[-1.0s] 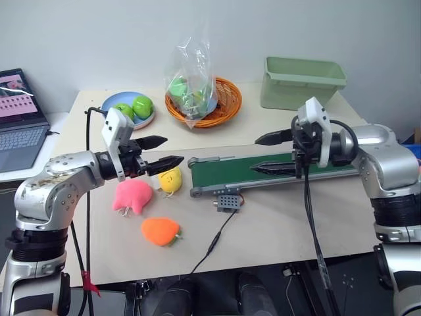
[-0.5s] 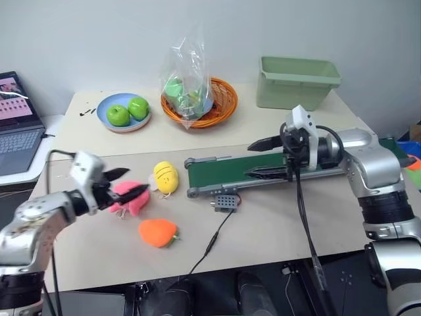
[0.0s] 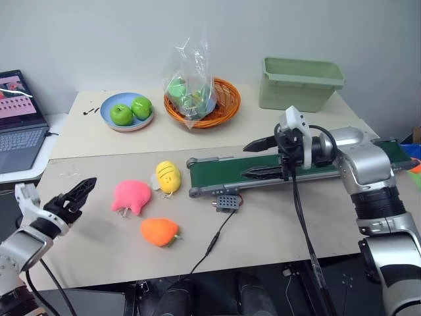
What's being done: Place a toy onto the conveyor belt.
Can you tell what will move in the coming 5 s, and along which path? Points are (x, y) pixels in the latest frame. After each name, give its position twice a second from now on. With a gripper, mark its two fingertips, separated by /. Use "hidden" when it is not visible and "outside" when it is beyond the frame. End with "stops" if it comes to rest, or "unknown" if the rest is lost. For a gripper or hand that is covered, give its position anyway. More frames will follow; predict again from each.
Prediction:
pink plush toy: (132, 197) (132, 197) (136, 196) (113, 161) (164, 150) (192, 154) (214, 160) (225, 167) (253, 166) (289, 161) (319, 162)
left gripper: (94, 184)/(97, 178) (118, 213)/(119, 194) (129, 203)/(131, 195) (110, 167)/(111, 163) (157, 154)/(159, 159) (188, 155)/(188, 160) (213, 158)/(210, 163) (217, 151)/(212, 172) (208, 134)/(211, 164) (177, 138)/(192, 159) (154, 145)/(170, 164)
right gripper: (243, 149)/(240, 174) (249, 147)/(246, 172) (254, 147)/(251, 172) (254, 147)/(252, 172) (252, 148)/(250, 172) (261, 148)/(256, 173) (269, 149)/(262, 174) (271, 146)/(264, 170) (270, 144)/(263, 169) (265, 140)/(259, 165) (260, 140)/(254, 166)

